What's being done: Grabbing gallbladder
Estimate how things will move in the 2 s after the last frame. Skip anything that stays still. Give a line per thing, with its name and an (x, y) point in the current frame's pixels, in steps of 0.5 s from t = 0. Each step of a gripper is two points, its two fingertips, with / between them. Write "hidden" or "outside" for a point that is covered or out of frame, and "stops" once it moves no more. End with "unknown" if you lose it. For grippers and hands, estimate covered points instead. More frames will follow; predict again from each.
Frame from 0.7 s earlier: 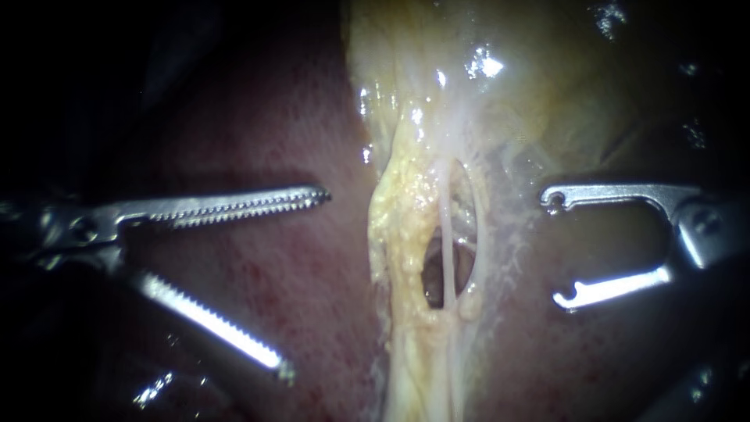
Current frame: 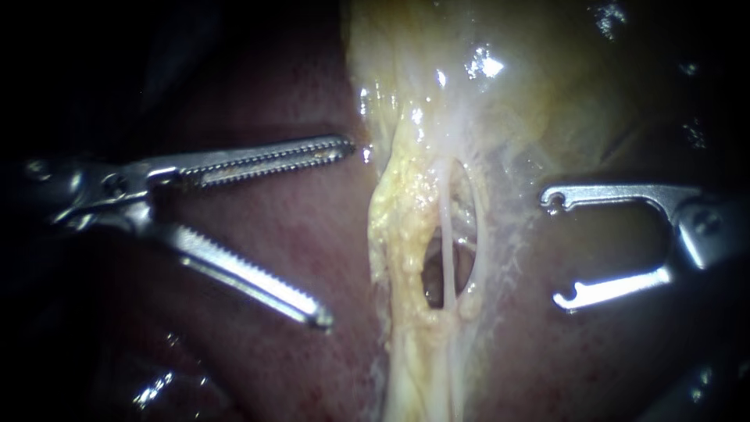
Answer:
left gripper: (352, 147)/(328, 322) (379, 134)/(368, 288) (405, 142)/(407, 254) (422, 173)/(422, 215) (427, 184)/(421, 199)

